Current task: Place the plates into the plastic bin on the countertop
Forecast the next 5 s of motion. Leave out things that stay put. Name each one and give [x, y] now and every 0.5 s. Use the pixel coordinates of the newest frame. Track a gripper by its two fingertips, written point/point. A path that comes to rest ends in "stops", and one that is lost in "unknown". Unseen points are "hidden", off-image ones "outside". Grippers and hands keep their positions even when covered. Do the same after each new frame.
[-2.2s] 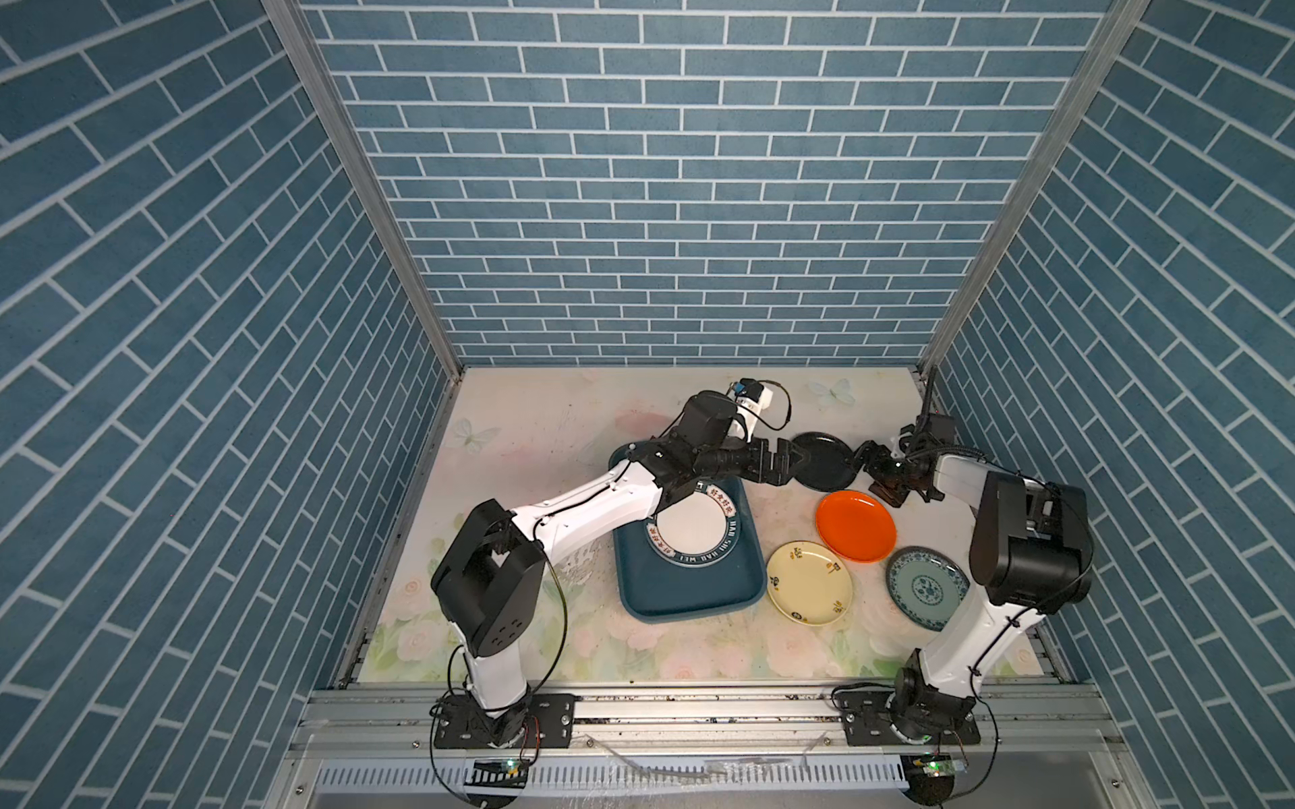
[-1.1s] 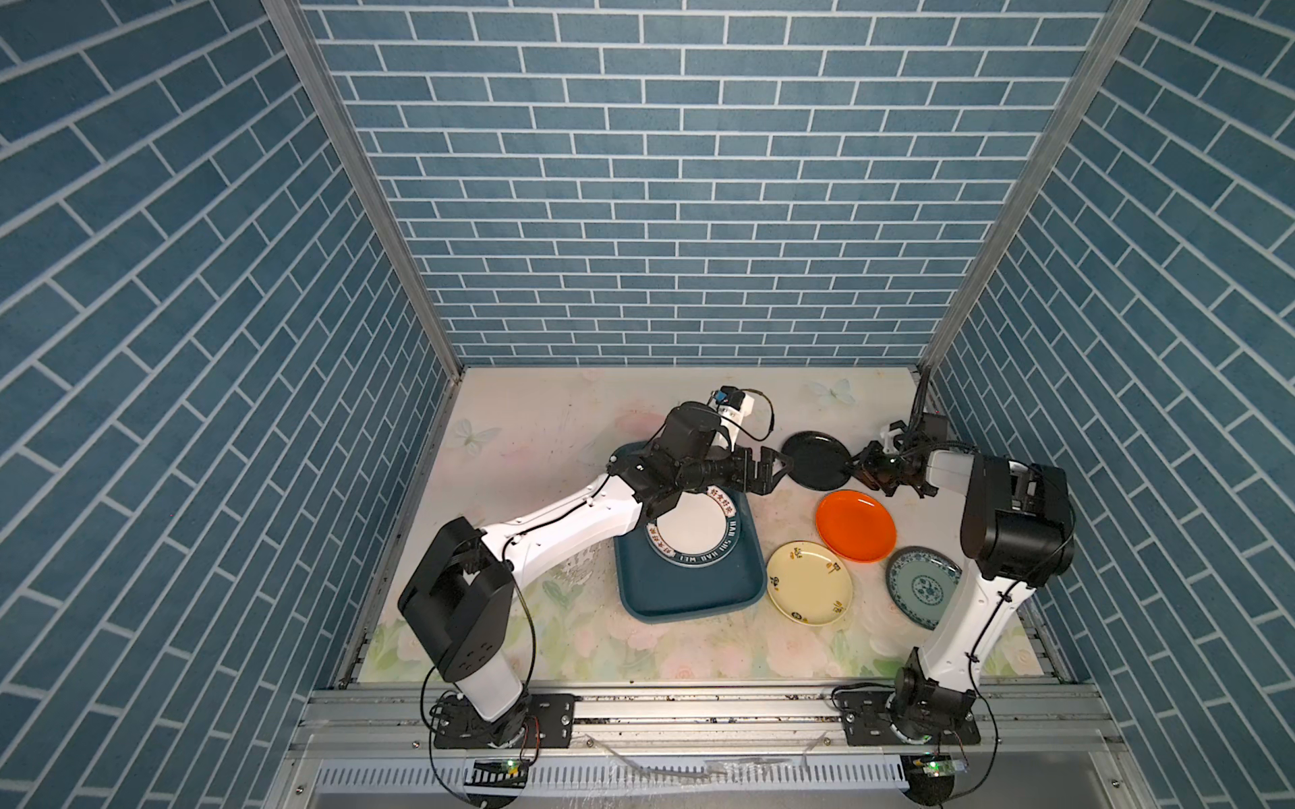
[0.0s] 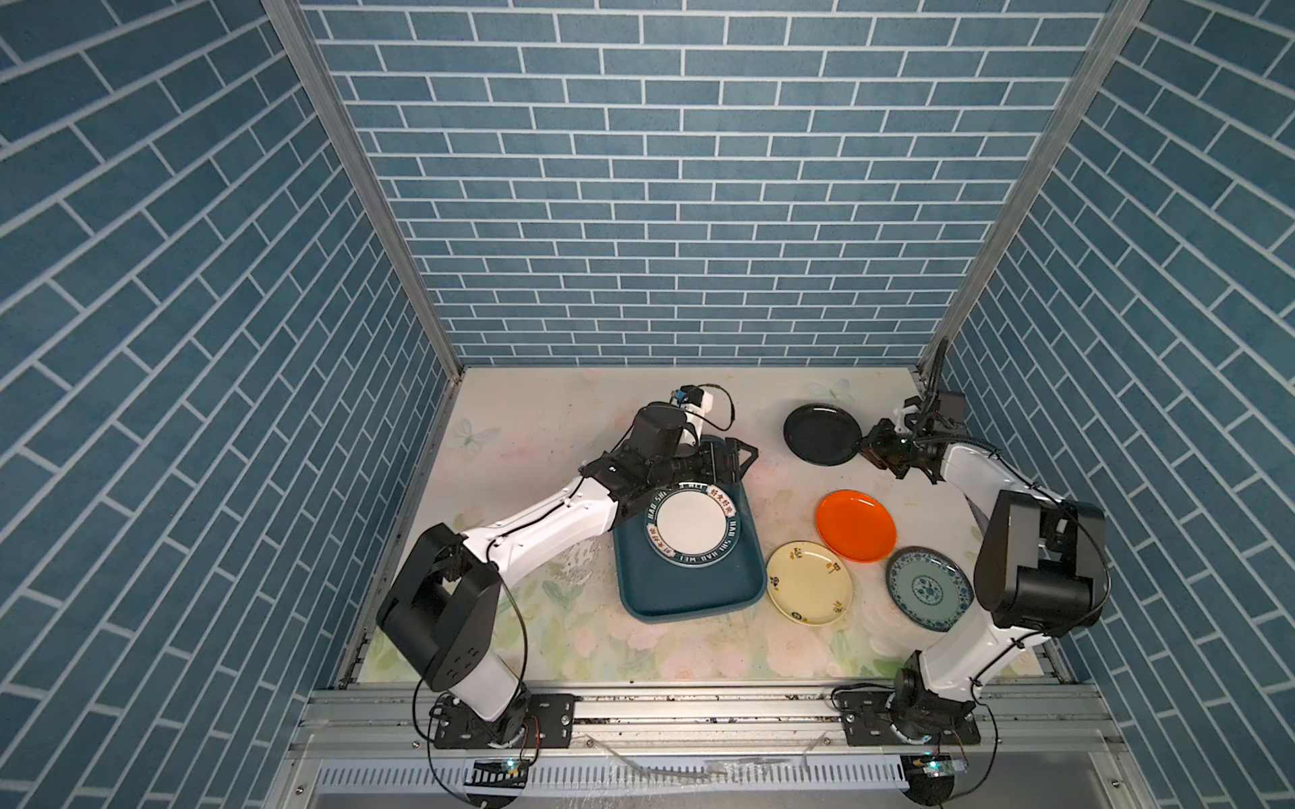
black plate: [822, 433] [764, 426] [726, 440] [701, 482] [697, 509] stops
robot's left gripper: [715, 451]/[756, 452] [674, 441]/[715, 438] [635, 444]/[677, 437] [613, 445]/[656, 434] [615, 446]/[657, 436] [615, 448]/[658, 438] [618, 451]/[660, 441] [620, 452]/[662, 443] [628, 451]/[669, 442] [704, 449]/[744, 452] [776, 472]/[813, 488]
robot's right gripper: [852, 444]/[853, 445] [798, 424]/[799, 424] [757, 434]/[758, 434] [731, 471]/[732, 471] [728, 493]/[729, 492] [723, 493]/[724, 493] [724, 495]/[729, 494] [722, 497]/[731, 495] [719, 472]/[745, 465] [774, 448]/[807, 451] [837, 473]/[880, 500]

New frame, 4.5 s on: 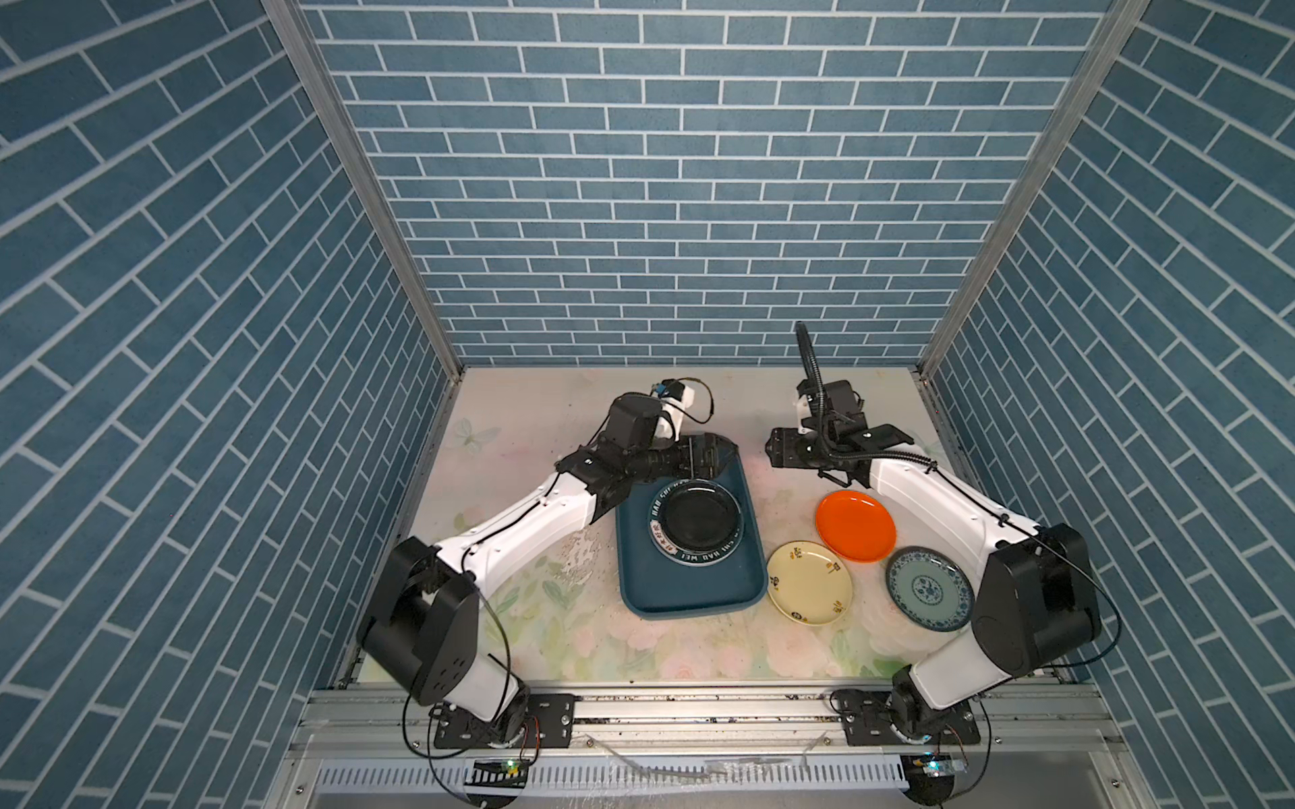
orange plate: [856, 526] [856, 526] [856, 526] [856, 526] [856, 526] [854, 522] [854, 518] [846, 518] [849, 493] [845, 453] [782, 442]
robot's left gripper: [697, 448]/[737, 450] [775, 470]/[812, 485] [776, 475]/[813, 491] [775, 475]/[812, 491] [774, 474]/[811, 490] [772, 473]/[809, 487] [769, 474]/[806, 486] [768, 473]/[805, 485] [762, 473]/[799, 483] [697, 443]/[737, 445] [655, 439]/[697, 437]
robot's right gripper: [768, 447]/[800, 449] [833, 471]/[877, 496] [851, 517]/[879, 556] [851, 540]/[868, 579] [853, 542]/[863, 572] [853, 538]/[861, 560] [859, 550]/[861, 557] [862, 552]/[863, 556] [871, 528]/[871, 530] [875, 479]/[876, 481] [815, 454]/[817, 455]

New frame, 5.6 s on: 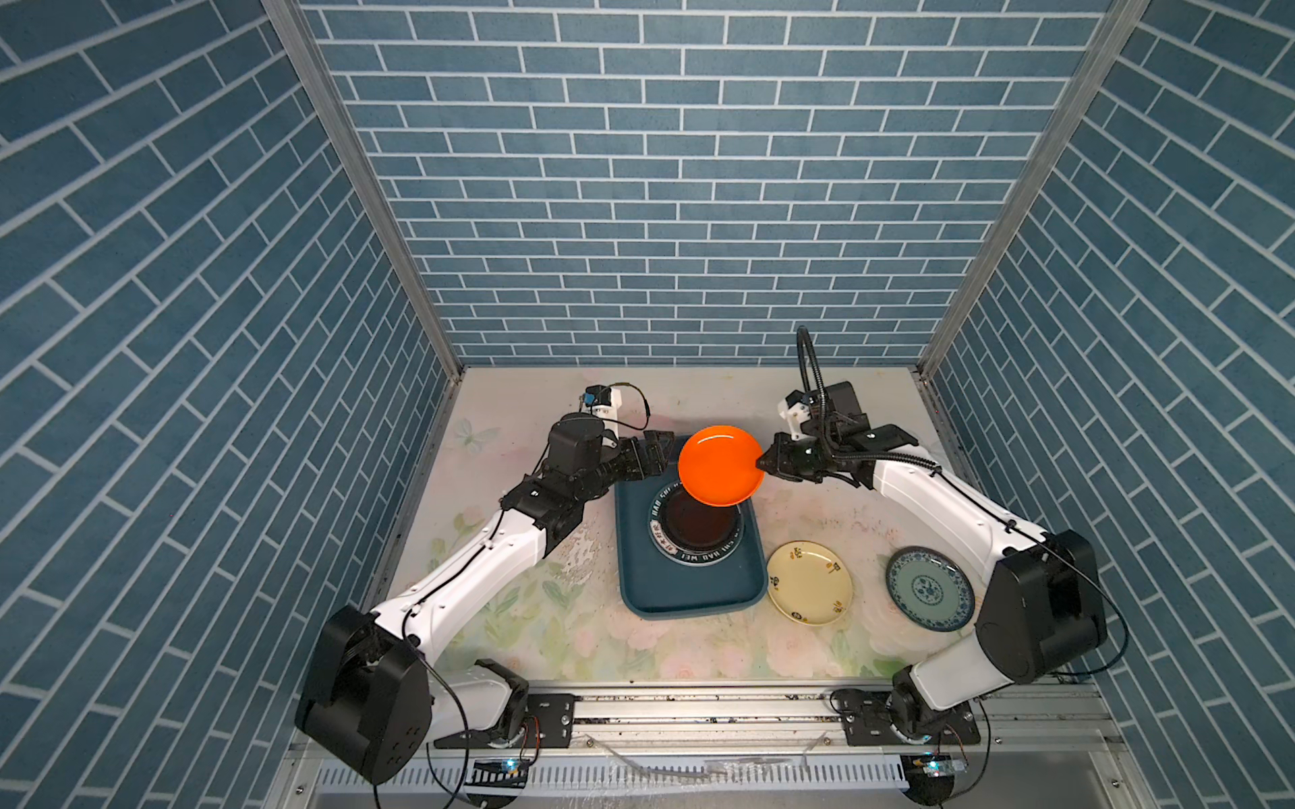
orange plate: [720, 465] [706, 496] [702, 510] stops
robot's left gripper: [629, 441]/[672, 436] [625, 441]/[669, 435] [623, 440]/[667, 434] [622, 442]/[665, 436] [621, 445]/[665, 438] [628, 448]/[671, 443] [676, 442]/[717, 446] [740, 460]/[778, 475] [771, 479]/[807, 494] stops
robot's right gripper: [757, 464]/[759, 464] [737, 487]/[739, 487] [735, 499]/[737, 499] [735, 499]/[738, 499] [730, 499]/[740, 499] [721, 479]/[747, 478] [762, 475]/[798, 476] [804, 516]/[847, 531] [816, 559]/[855, 580] [821, 582]/[851, 603] [821, 582]/[836, 593]

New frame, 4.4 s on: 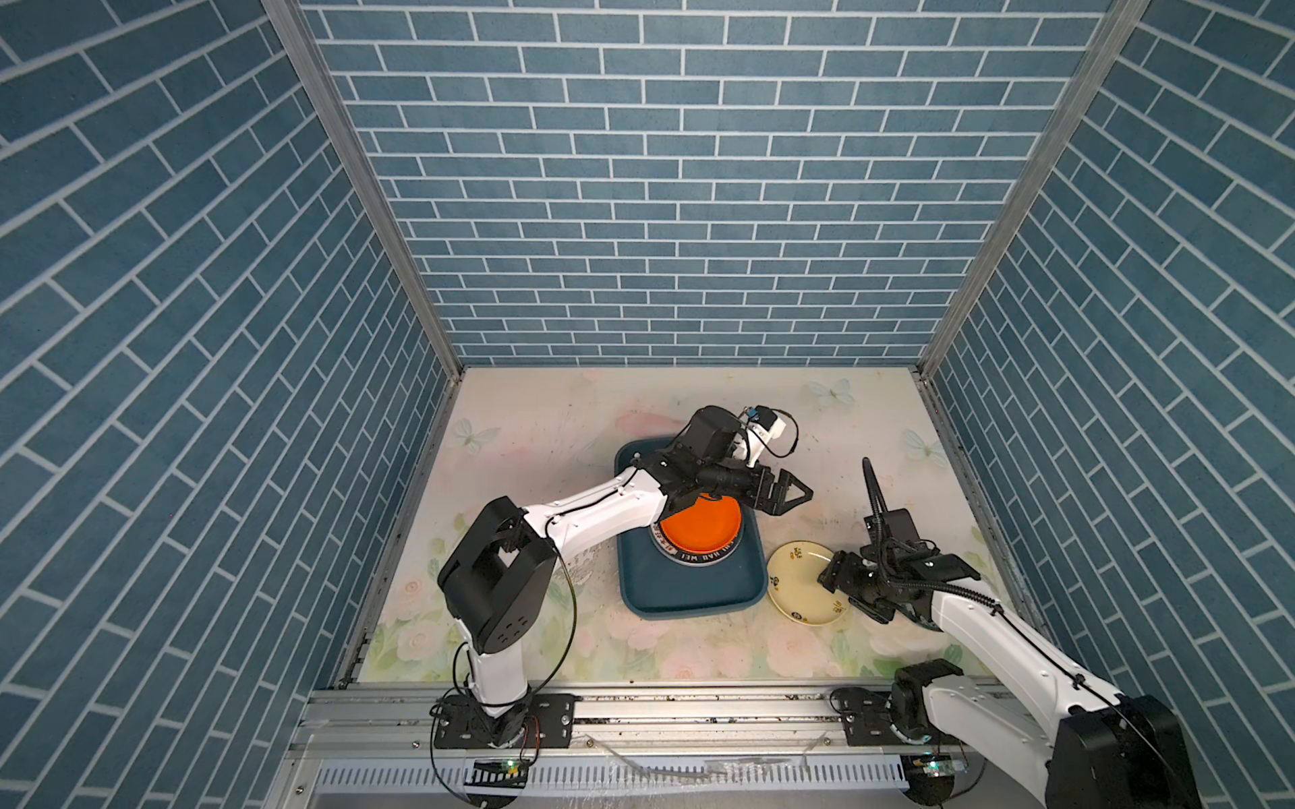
cream floral plate: [809, 582] [803, 578] [797, 573] [803, 550] [819, 489] [770, 469] [713, 477] [695, 500] [698, 510] stops
robot's left gripper: [776, 480]/[811, 495] [775, 479]/[811, 495] [774, 478]/[811, 493] [774, 473]/[811, 488] [730, 449]/[768, 457] [677, 445]/[719, 448] [638, 446]/[682, 444] stops
robot's right gripper: [820, 579]/[852, 601] [821, 582]/[837, 594] [829, 588]/[833, 591] [839, 562]/[841, 564] [859, 497]/[862, 498] [804, 466]/[806, 467] [746, 478]/[748, 479] [728, 492]/[730, 493] [731, 503]/[733, 503] [728, 508]/[738, 510] [725, 490]/[743, 492]

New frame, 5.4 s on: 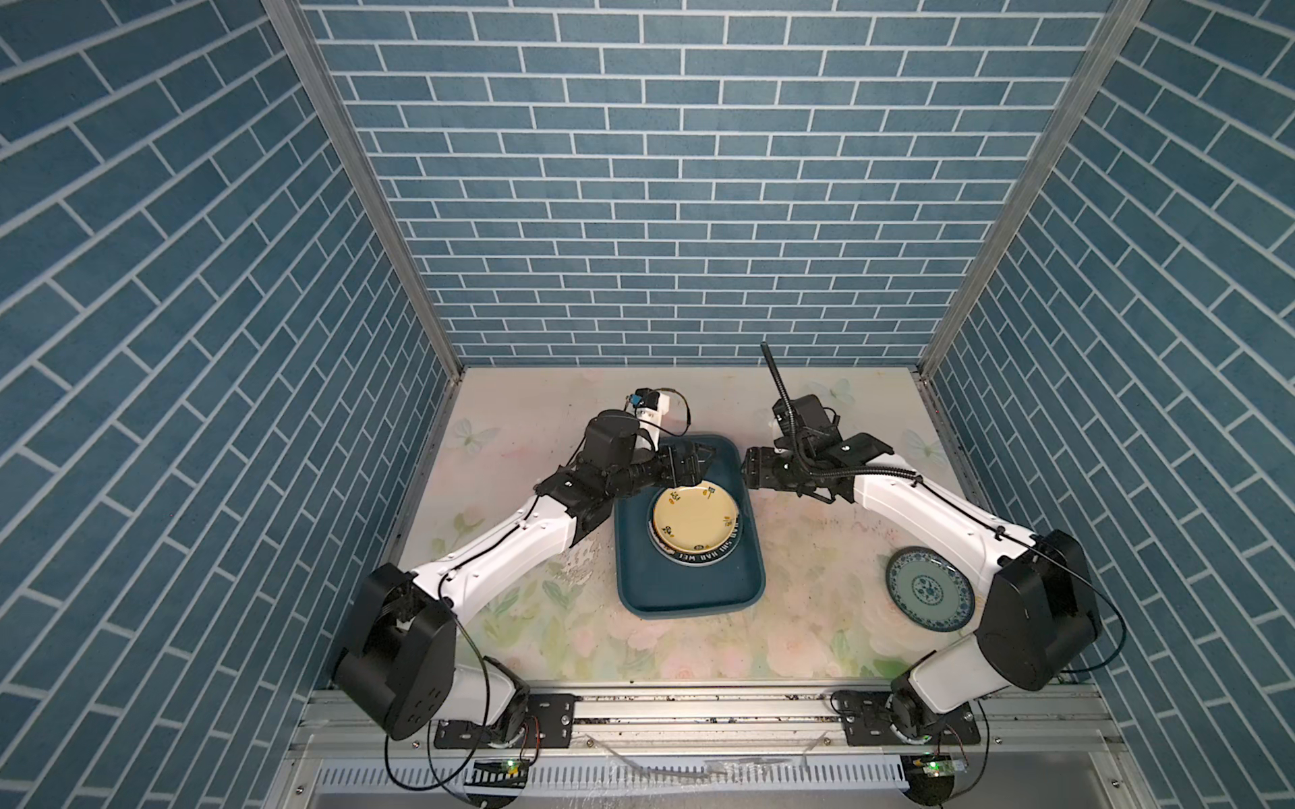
blue-green patterned plate: [929, 589] [929, 589] [929, 589] [929, 589] [927, 585] [917, 567] [880, 523] [865, 508] [860, 506] [869, 489] [849, 464]
robot's left gripper: [677, 450]/[717, 452] [738, 460]/[775, 471] [756, 459]/[794, 474] [790, 473]/[826, 494] [789, 484]/[825, 506] [784, 483]/[822, 505] [779, 479]/[818, 501] [776, 475]/[815, 497] [773, 475]/[812, 498] [764, 473]/[804, 494] [732, 454]/[775, 468]
robot's right gripper: [743, 471]/[778, 473] [818, 471]/[866, 491] [903, 506]/[950, 544] [962, 569]/[996, 623] [941, 597]/[961, 645] [929, 570]/[943, 604] [884, 531]/[898, 552] [880, 526]/[887, 537] [883, 532]/[884, 534] [895, 525]/[896, 527] [883, 476]/[884, 478]

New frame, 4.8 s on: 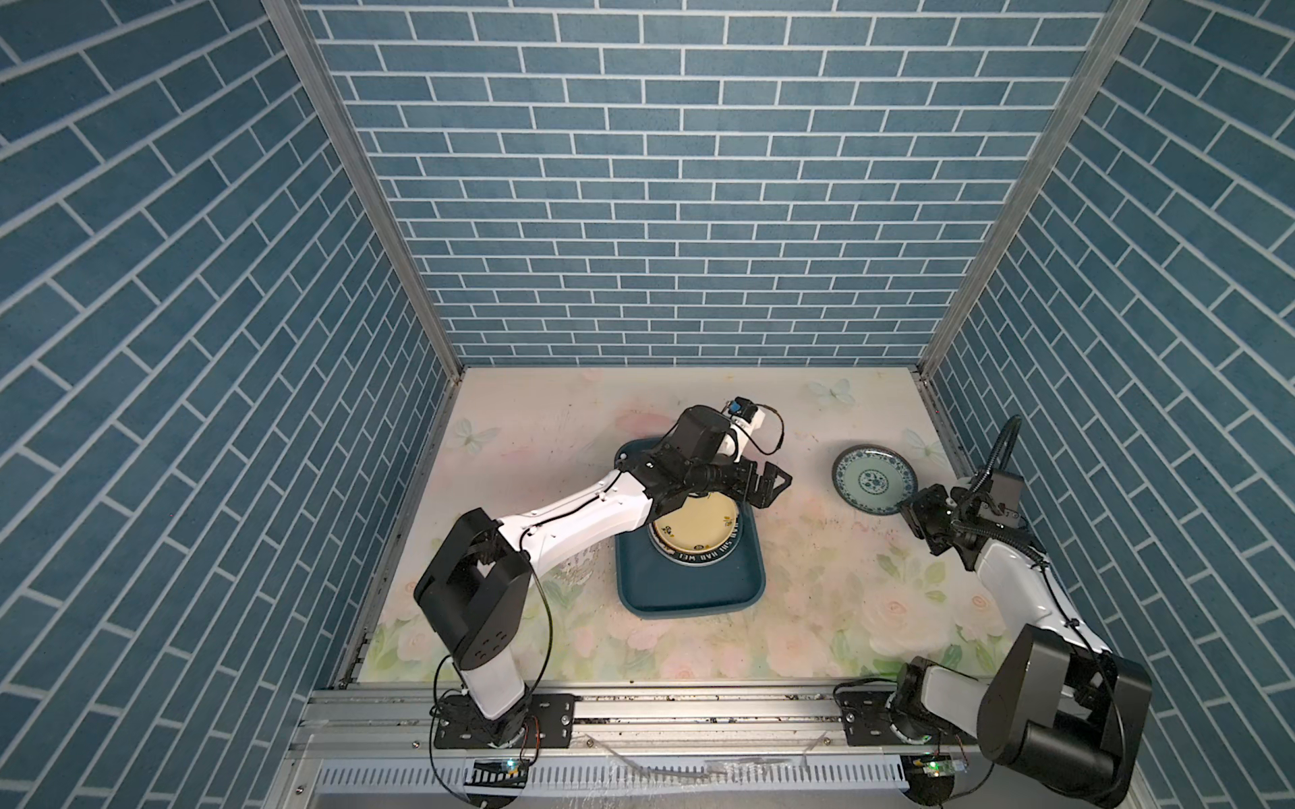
blue-green patterned plate: [874, 479] [811, 441] [743, 460] [701, 491] [698, 514] stops
robot's left gripper: [748, 462]/[789, 480] [703, 448]/[747, 454] [635, 451]/[681, 439] [609, 459]/[655, 442] [604, 462]/[650, 444] [604, 462]/[649, 443] [604, 462]/[649, 443] [605, 462]/[649, 443] [619, 460]/[663, 444] [680, 421]/[725, 418] [623, 402]/[676, 406]
robot's right gripper: [899, 504]/[900, 506] [844, 457]/[846, 459] [778, 461]/[779, 462] [734, 483]/[736, 483] [729, 502]/[731, 502] [727, 504]/[729, 504] [725, 504]/[737, 504] [722, 491]/[747, 489] [723, 431]/[758, 426] [775, 400]/[823, 401] [890, 423]/[945, 442]

